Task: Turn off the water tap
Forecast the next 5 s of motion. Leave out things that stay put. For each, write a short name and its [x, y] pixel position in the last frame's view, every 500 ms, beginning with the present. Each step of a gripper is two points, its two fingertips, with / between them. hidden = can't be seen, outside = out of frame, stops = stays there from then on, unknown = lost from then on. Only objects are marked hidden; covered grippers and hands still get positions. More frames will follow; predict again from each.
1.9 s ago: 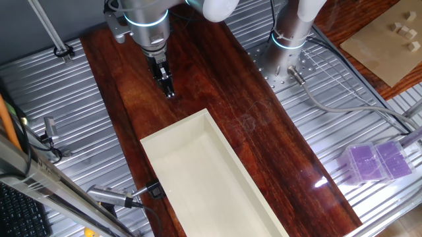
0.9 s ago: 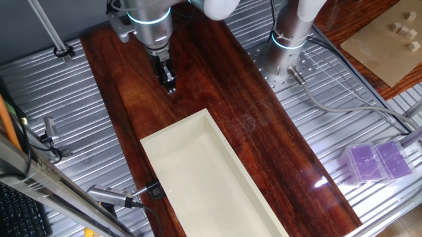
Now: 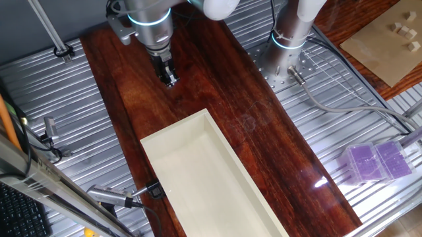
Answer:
gripper: [166, 87]/[166, 87] [166, 87]/[166, 87] [165, 87]/[165, 87] [166, 87]/[166, 87] [168, 94]/[168, 94] [171, 101]/[171, 101] [173, 102]/[173, 102] [182, 107]/[182, 107] [183, 107]/[183, 107] [190, 113]/[184, 107] [190, 116]/[183, 109]

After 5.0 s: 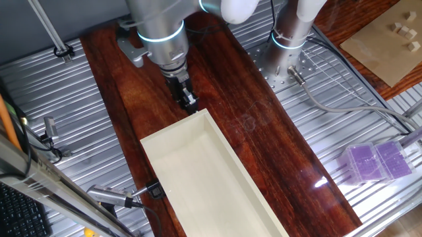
gripper: [190, 116]/[183, 109] [191, 119]/[183, 109] [190, 124]/[181, 113] [190, 128]/[181, 116] [190, 131]/[182, 120] [191, 134]/[183, 122] stops

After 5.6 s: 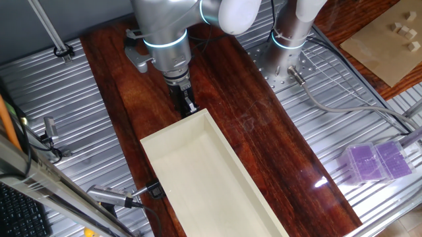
gripper: [193, 130]/[183, 119] [193, 128]/[183, 117] [194, 127]/[184, 117] [195, 124]/[184, 114] [197, 120]/[186, 110] [197, 118]/[186, 109] [197, 118]/[186, 108] [193, 113]/[181, 104] [191, 110]/[181, 104] [187, 106]/[187, 106] [184, 100]/[184, 100]

